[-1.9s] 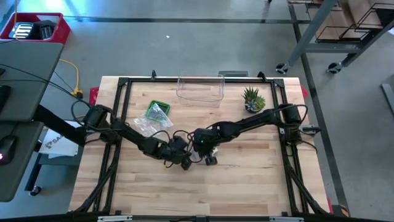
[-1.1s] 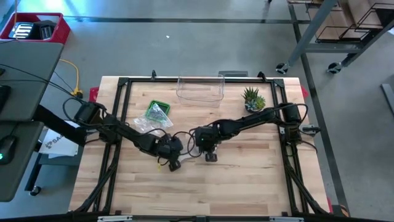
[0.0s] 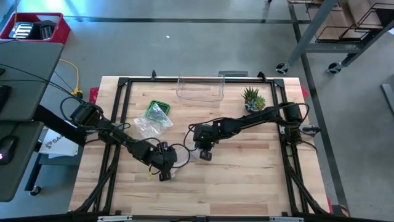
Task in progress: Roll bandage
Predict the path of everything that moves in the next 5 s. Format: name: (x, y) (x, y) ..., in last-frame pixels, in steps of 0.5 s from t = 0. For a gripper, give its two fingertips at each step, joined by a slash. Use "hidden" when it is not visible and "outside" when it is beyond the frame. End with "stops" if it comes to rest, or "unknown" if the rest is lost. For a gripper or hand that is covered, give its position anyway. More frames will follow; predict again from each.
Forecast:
robot's left gripper: (172, 164)/(172, 164) (173, 161)/(173, 161) (176, 149)/(176, 149) (189, 131)/(189, 134) (192, 137)/(192, 137) (199, 144)/(199, 144) (198, 140)/(198, 140) (186, 134)/(186, 134) (179, 141)/(179, 141) (178, 142)/(178, 142) (178, 144)/(178, 144)
robot's right gripper: (199, 148)/(199, 148) (196, 138)/(196, 138) (198, 134)/(198, 134) (214, 143)/(214, 143) (211, 156)/(211, 156) (203, 154)/(203, 154) (205, 156)/(205, 156) (217, 150)/(217, 150) (206, 147)/(210, 144) (199, 145)/(205, 139) (198, 152)/(204, 146)

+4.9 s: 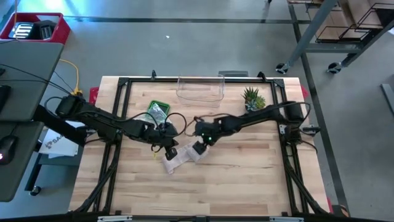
white bandage: (187, 155) (190, 153) (193, 151) (193, 151) (193, 152) (193, 152) (194, 152) stops
robot's left gripper: (178, 144)/(178, 144) (176, 144)/(176, 144) (175, 144)/(175, 144) (175, 146)/(175, 146) (177, 145)/(177, 145) (184, 152)/(184, 152) stops
robot's right gripper: (197, 150)/(203, 143) (209, 149)/(212, 146) (208, 157)/(214, 157) (207, 153)/(213, 152) (208, 154)/(214, 153) (208, 154)/(213, 153) (208, 152)/(214, 151) (212, 148)/(219, 145) (215, 149)/(222, 146) (208, 149)/(208, 149) (208, 150)/(208, 150)

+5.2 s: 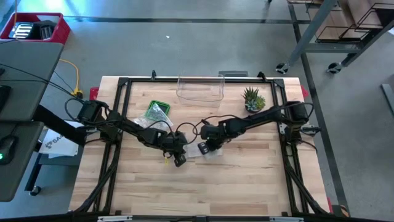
robot's left gripper: (185, 152)/(185, 152) (178, 155)/(178, 155) (178, 156)/(178, 156) (179, 156)/(179, 156) (181, 156)/(181, 156) (181, 156)/(181, 156) (177, 151)/(177, 151) (188, 150)/(188, 152) (214, 152)/(214, 152) stops
robot's right gripper: (208, 150)/(208, 150) (211, 148)/(211, 148) (210, 147)/(210, 147) (210, 147)/(210, 147) (217, 158)/(217, 158) (211, 154)/(211, 154) (216, 154)/(216, 154) (212, 133)/(214, 131) (211, 133)/(211, 133) (204, 135)/(204, 135) (202, 130)/(202, 130)

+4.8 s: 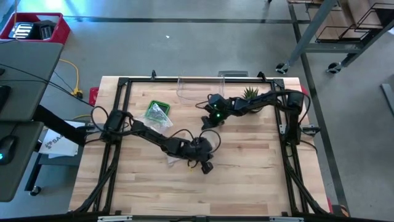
robot's left gripper: (213, 157)/(213, 157) (213, 152)/(213, 152) (210, 154)/(210, 154) (210, 157)/(210, 157) (211, 156)/(211, 156) (209, 155)/(209, 155) (209, 156)/(209, 156) (209, 152)/(209, 152) (204, 149)/(204, 149) (182, 143)/(182, 143) (168, 141)/(169, 141)
robot's right gripper: (202, 130)/(202, 130) (202, 130)/(202, 130) (205, 139)/(205, 139) (205, 138)/(205, 138) (208, 132)/(208, 132) (210, 140)/(210, 140) (209, 131)/(209, 131) (209, 137)/(209, 137) (209, 126)/(209, 126) (217, 136)/(217, 136) (216, 138)/(216, 138)

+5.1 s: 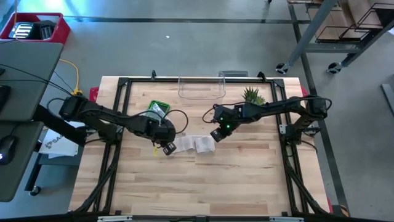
white bandage: (191, 145) (191, 145) (191, 145) (191, 145) (193, 142) (204, 142) (223, 145) (223, 143) (212, 141) (208, 140) (208, 139)
robot's left gripper: (168, 140)/(169, 141) (169, 140)/(171, 142) (170, 140)/(172, 142) (165, 145)/(167, 146) (168, 146)/(170, 148) (179, 151)/(180, 152) (191, 149)/(191, 150) (193, 144)/(193, 145) (192, 145)/(192, 145) (189, 146)/(189, 147) (185, 147)/(185, 147)
robot's right gripper: (216, 138)/(216, 138) (210, 145)/(215, 143) (208, 143)/(214, 142) (208, 145)/(215, 144) (212, 143)/(214, 143) (222, 143)/(222, 143) (240, 144)/(240, 144) (235, 140)/(235, 140) (223, 134)/(223, 134) (217, 131)/(217, 131) (205, 144)/(208, 141)

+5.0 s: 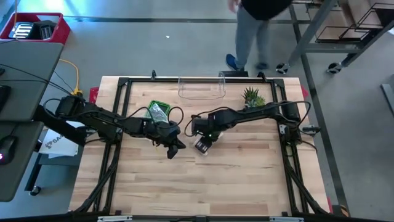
white bandage: (208, 139) (208, 139) (208, 138) (209, 140) (210, 141) (210, 143) (208, 146) (206, 148) stops
robot's left gripper: (185, 147)/(185, 147) (185, 146)/(186, 147) (187, 143)/(189, 144) (196, 147)/(200, 149) (196, 151)/(200, 153) (178, 141)/(182, 145) (182, 148)/(184, 153) (187, 156)/(191, 159) (191, 164)/(195, 164) (193, 165)/(198, 167) (186, 160)/(192, 160)
robot's right gripper: (205, 144)/(208, 141) (217, 127)/(221, 124) (221, 125)/(223, 122) (218, 129)/(220, 125) (215, 132)/(217, 130) (225, 140)/(225, 140) (221, 150)/(221, 150) stops

